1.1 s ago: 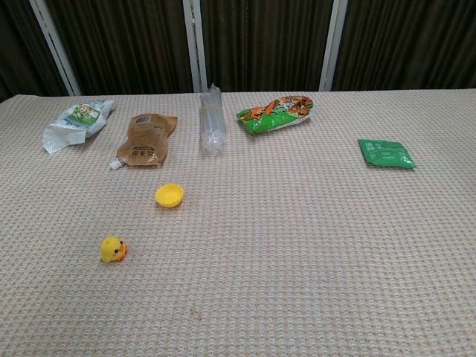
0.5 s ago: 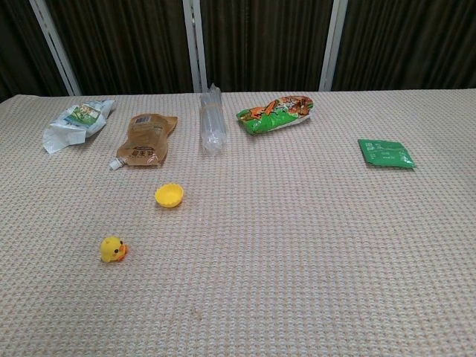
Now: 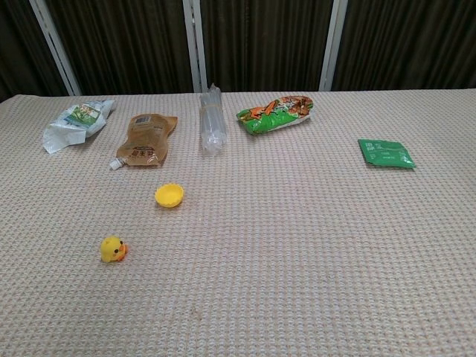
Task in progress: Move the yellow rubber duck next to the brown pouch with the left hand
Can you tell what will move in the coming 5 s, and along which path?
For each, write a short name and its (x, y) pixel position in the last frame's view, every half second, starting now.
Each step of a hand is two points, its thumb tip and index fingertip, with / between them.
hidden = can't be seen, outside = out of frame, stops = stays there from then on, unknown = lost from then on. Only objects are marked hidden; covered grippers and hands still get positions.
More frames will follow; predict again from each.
yellow rubber duck: (114, 249) (114, 249) (114, 249) (114, 249) (120, 238) (142, 191) (161, 189) (169, 190) stops
left robot hand: outside (16, 241)/(47, 193) (75, 259)/(100, 216) (106, 262)/(120, 233) (113, 252)/(124, 226) (137, 204)/(147, 180) (157, 201)/(164, 178) (162, 200)/(171, 175) (157, 197)/(173, 168) (150, 189)/(167, 151) outside

